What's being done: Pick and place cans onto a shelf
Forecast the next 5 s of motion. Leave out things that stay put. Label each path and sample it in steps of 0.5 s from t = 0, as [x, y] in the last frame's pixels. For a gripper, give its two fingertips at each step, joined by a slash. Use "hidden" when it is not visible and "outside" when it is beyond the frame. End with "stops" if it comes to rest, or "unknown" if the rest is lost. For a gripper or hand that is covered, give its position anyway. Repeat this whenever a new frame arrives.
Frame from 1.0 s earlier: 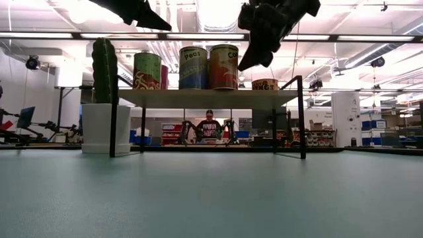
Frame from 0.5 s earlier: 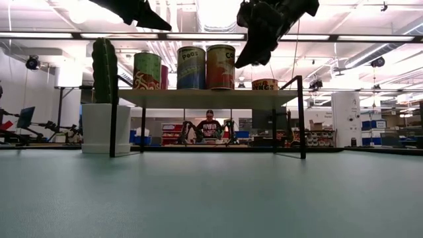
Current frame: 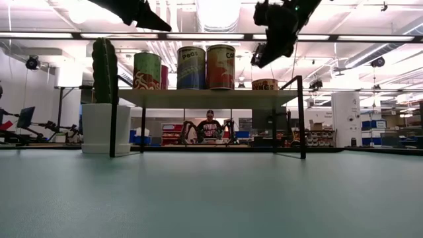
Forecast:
robot's left gripper: [170, 28]/[170, 28] [170, 29]/[170, 29] [170, 29]/[170, 29] [170, 29]/[170, 29] [170, 29]/[170, 29] [170, 29]/[170, 29] [173, 18]/[173, 18] [180, 22]/[180, 22] [176, 14]/[176, 14] outside outside
robot's right gripper: [257, 66]/[257, 66] [262, 83]/[262, 83] [257, 79]/[257, 79] [260, 85]/[260, 85] [256, 85]/[256, 85] [254, 80]/[254, 80] [254, 64]/[254, 64] [242, 50]/[242, 50] [254, 26]/[254, 26] [283, 30]/[283, 30] [300, 35]/[300, 35]

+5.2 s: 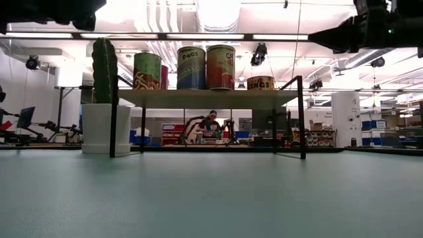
robot's left gripper: [105, 0]/[105, 0] [100, 5]/[100, 5] [97, 13]/[97, 13] [96, 22]/[96, 22] [98, 26]/[98, 26] [101, 33]/[101, 33] stops
robot's right gripper: [306, 36]/[306, 36] [315, 33]/[315, 33] [322, 36]/[322, 36] [325, 50]/[325, 50] [326, 58]/[326, 58] [327, 75]/[327, 75] stops

